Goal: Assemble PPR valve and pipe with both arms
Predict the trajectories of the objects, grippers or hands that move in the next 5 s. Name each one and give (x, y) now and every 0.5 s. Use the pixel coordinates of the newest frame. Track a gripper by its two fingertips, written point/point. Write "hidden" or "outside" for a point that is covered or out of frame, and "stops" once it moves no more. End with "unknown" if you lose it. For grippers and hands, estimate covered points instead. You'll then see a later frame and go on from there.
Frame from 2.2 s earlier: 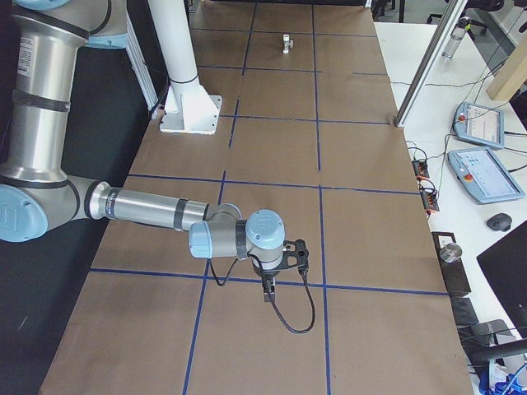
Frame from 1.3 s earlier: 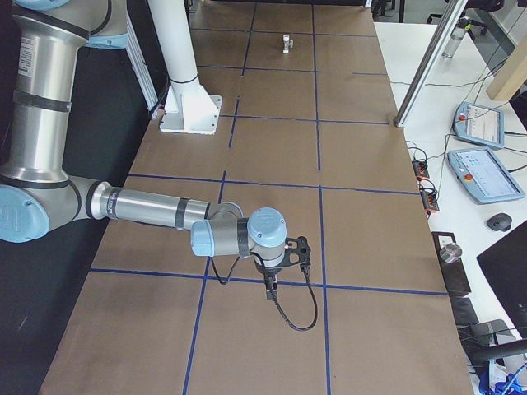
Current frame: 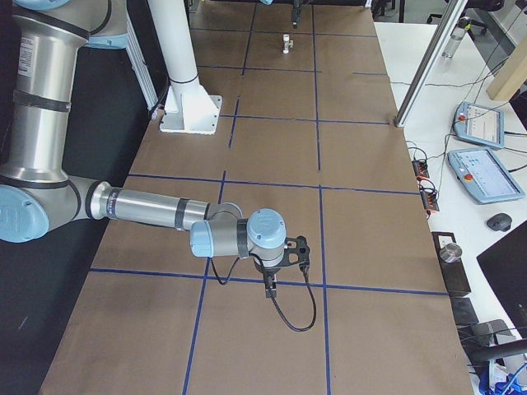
white PPR valve: (287, 44) (287, 44) (287, 44) (287, 44) (287, 43) (288, 40) (288, 56) (288, 80) (287, 104) (284, 109) (282, 113)
robot's left gripper: (298, 22)/(295, 29) (293, 34)/(291, 41) (290, 35)/(287, 43) (287, 37)/(284, 44) (286, 41)/(285, 44) (287, 37)/(286, 41) (288, 41)/(287, 45) (285, 66)/(285, 71) (286, 97)/(288, 102) (280, 108)/(281, 113) (280, 108)/(281, 114)

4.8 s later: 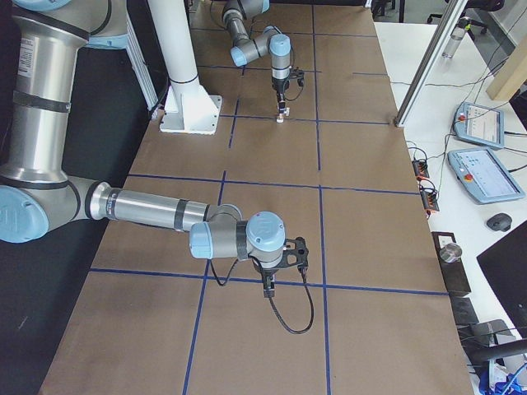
robot's left gripper: (280, 108)/(281, 114) (280, 106)/(281, 114) (285, 95)/(287, 105) (293, 67)/(292, 77) (305, 31)/(300, 40) outside/(305, 7) outside stops
robot's right gripper: (267, 259)/(269, 288) (267, 259)/(269, 288) (268, 258)/(271, 287) (272, 255)/(276, 283) (276, 246)/(281, 273) (278, 243)/(283, 270) (280, 233)/(287, 260) (280, 211)/(284, 236) (276, 206)/(281, 228) (271, 213)/(276, 233) (272, 210)/(278, 230)

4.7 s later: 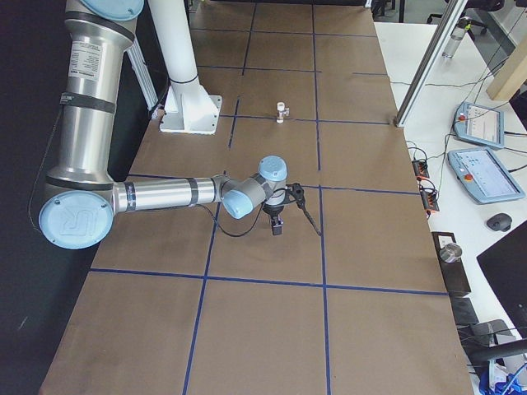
short metal pipe fitting: (276, 223) (276, 223) (276, 223) (281, 206) (288, 180) (295, 154) (289, 116) (285, 101) stops
robot's right gripper: (270, 212)/(276, 233) (273, 210)/(279, 230) (276, 213)/(280, 227) (276, 218)/(278, 224) (282, 201)/(283, 207) (296, 150)/(296, 156) (292, 111)/(291, 115) (285, 92)/(283, 96) (280, 92)/(278, 95) (284, 93)/(281, 96) (288, 95)/(285, 98)

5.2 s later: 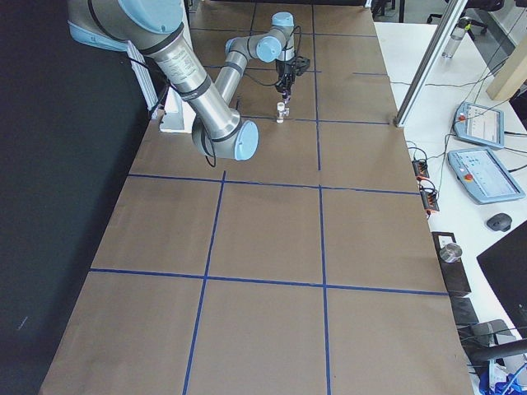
robot's right gripper: (288, 96)/(285, 99) (286, 97)/(283, 100) (284, 98)/(281, 101) (283, 99)/(280, 102) (283, 100)/(280, 103) (284, 100)/(279, 105) (287, 92)/(279, 102) (302, 91)/(295, 103) (326, 118)/(324, 133) (324, 168)/(328, 188) (297, 223)/(303, 249)

